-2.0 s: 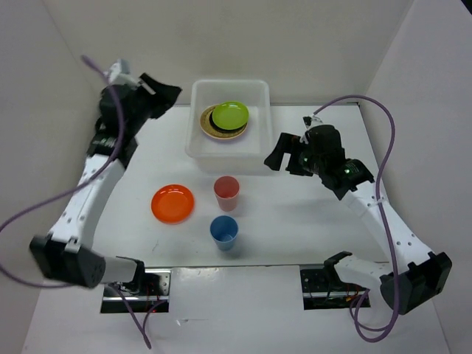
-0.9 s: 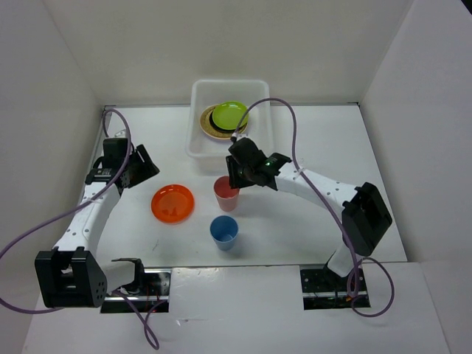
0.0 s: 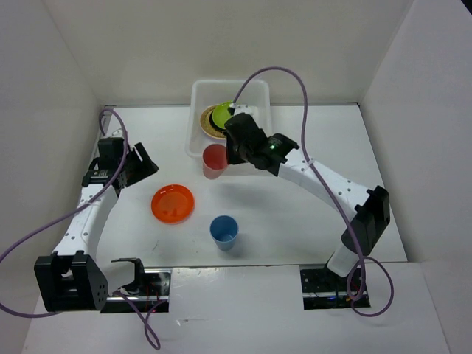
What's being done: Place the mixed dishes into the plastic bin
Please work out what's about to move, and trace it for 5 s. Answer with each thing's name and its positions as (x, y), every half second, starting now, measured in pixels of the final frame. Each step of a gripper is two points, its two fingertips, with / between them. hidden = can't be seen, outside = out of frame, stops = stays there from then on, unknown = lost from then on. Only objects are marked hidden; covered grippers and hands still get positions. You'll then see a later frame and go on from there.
pink cup: (215, 161) (237, 125) (239, 136) (246, 141) (251, 144) stops
orange plate: (173, 204) (173, 204) (173, 204) (173, 204) (173, 204) (173, 204) (173, 204) (173, 204) (173, 203) (178, 192) (176, 184)
robot's left gripper: (141, 175)/(157, 168) (139, 174)/(155, 166) (139, 174)/(155, 165) (140, 174)/(157, 166) (140, 174)/(157, 166) (141, 176)/(158, 167) (149, 202)/(159, 191) (143, 207)/(153, 196) (152, 206)/(158, 199) (160, 201)/(160, 201) (158, 193)/(158, 193)
robot's right gripper: (230, 154)/(230, 154) (253, 120)/(253, 120) (253, 132)/(253, 132) (259, 138)/(259, 138) (257, 144)/(266, 144) (251, 132)/(274, 133) (250, 107)/(275, 110) (246, 112)/(270, 113) (244, 109)/(268, 110) (244, 110)/(267, 111) (245, 104)/(269, 105)

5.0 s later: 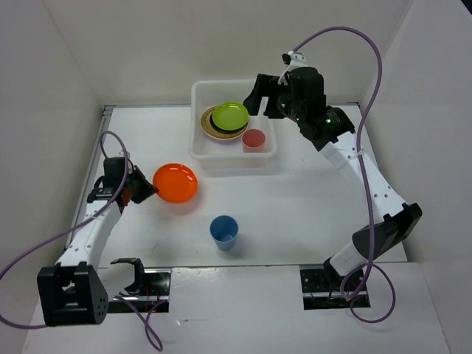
orange plate: (176, 183) (173, 178) (181, 153) (205, 106) (226, 93) (236, 105) (232, 112) stops
blue cup: (224, 232) (224, 232) (224, 232) (224, 232) (224, 232) (224, 232) (224, 232) (224, 232) (224, 232) (222, 233) (219, 212)
robot's left gripper: (156, 190)/(156, 190) (152, 188)/(152, 188) (160, 162)/(160, 162) (187, 115)/(187, 115) (210, 95)/(210, 95) (220, 110)/(220, 110) (213, 115)/(221, 110) (206, 72)/(219, 67) (135, 39)/(158, 37) (120, 68)/(146, 67) (97, 145)/(122, 148)
robot's right gripper: (245, 102)/(269, 103) (245, 99)/(270, 100) (246, 99)/(270, 101) (248, 127)/(271, 128) (251, 139)/(274, 139) (250, 142)/(274, 142) (250, 145)/(274, 144) (233, 188)/(252, 179) (221, 217)/(236, 206) (226, 225)/(229, 222) (224, 208)/(224, 208)

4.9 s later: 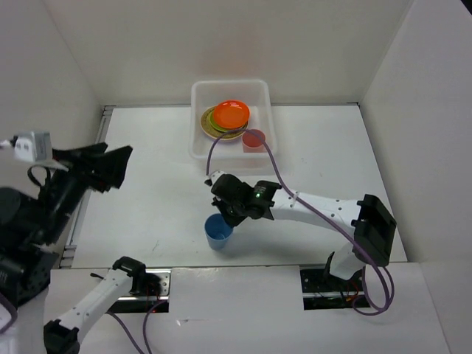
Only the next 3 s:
blue cup: (218, 231) (221, 137) (214, 130) (211, 133) (215, 137) (223, 141) (220, 140)
robot's left gripper: (107, 139)/(131, 142) (119, 152)/(144, 153) (122, 155)/(147, 156) (125, 156)/(152, 157) (127, 157)/(153, 158) stops
robot's right gripper: (227, 219)/(227, 219) (235, 132)/(235, 132) (226, 120)/(226, 120) (223, 132)/(223, 132) (217, 132)/(222, 131) (211, 133)/(229, 129) (244, 116)/(276, 114)

